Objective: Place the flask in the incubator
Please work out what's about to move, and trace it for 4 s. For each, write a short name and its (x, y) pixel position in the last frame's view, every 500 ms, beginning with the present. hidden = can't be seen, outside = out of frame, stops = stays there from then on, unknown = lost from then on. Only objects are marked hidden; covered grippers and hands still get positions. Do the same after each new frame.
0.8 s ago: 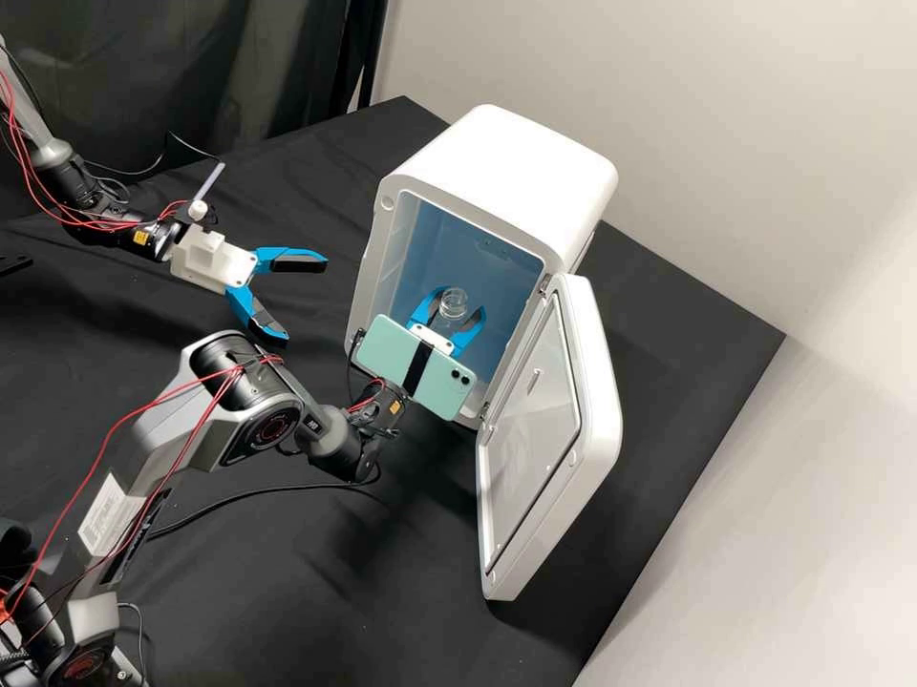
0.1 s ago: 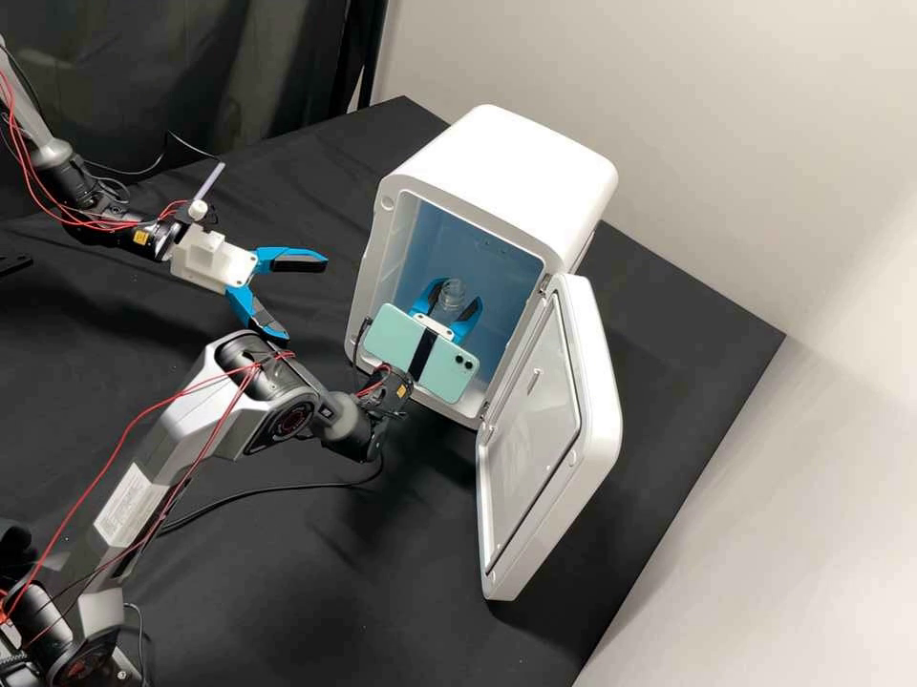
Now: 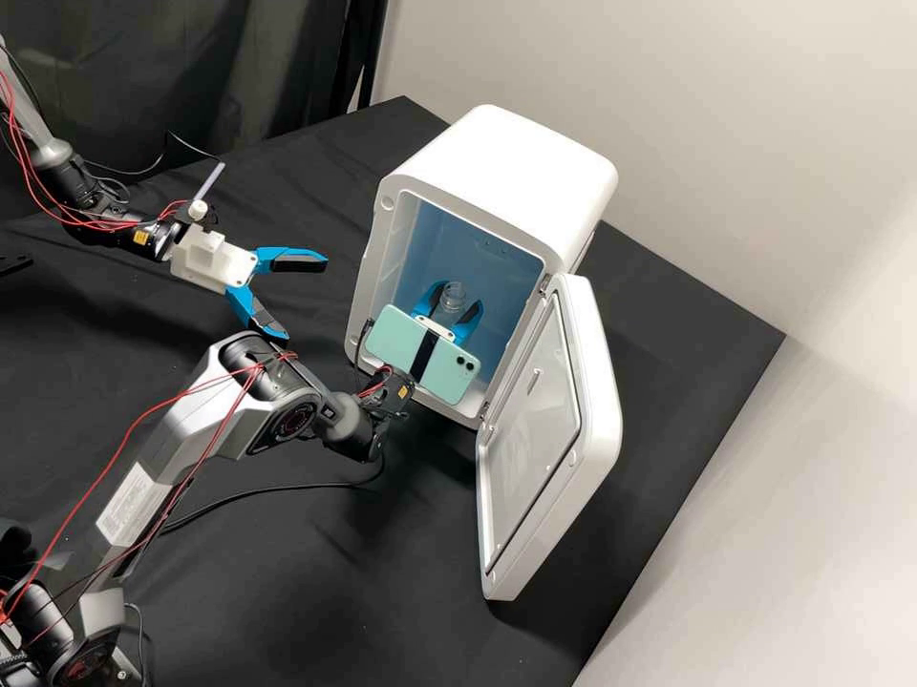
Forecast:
robot's right gripper: (465, 313) (459, 316) (461, 314) (465, 309) (466, 304) (460, 306) (457, 320) (447, 329) (447, 328)

